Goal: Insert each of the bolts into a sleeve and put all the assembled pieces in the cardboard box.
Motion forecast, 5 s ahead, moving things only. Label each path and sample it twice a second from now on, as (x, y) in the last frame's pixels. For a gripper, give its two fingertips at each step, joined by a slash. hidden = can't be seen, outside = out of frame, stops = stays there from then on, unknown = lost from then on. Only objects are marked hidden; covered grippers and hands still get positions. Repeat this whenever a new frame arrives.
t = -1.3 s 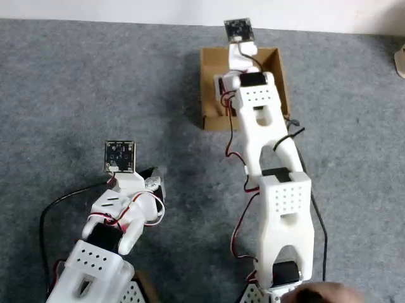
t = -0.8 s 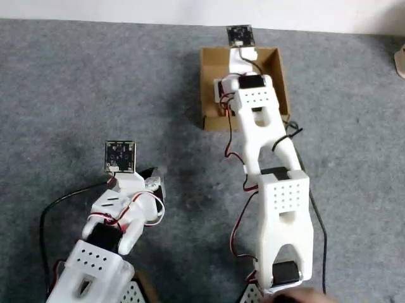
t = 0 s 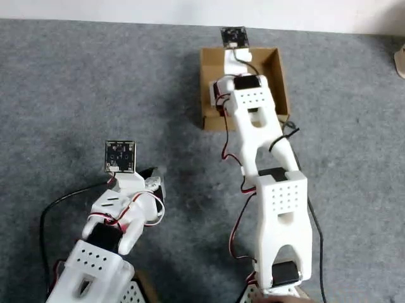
left gripper: (156, 168)/(151, 169) (156, 168)/(150, 169) (155, 167)/(149, 169) (135, 188)/(129, 187) (128, 199)/(121, 198) (114, 202)/(108, 201) (111, 203)/(104, 203) stops
right gripper: (232, 105)/(246, 102) (235, 110)/(249, 108) (238, 116)/(252, 114) (252, 136)/(263, 135) (271, 148)/(279, 147) (277, 175)/(284, 175) (277, 188)/(283, 188) (277, 199)/(283, 199) (278, 202)/(284, 202) (279, 205)/(285, 205) (280, 208)/(286, 208)

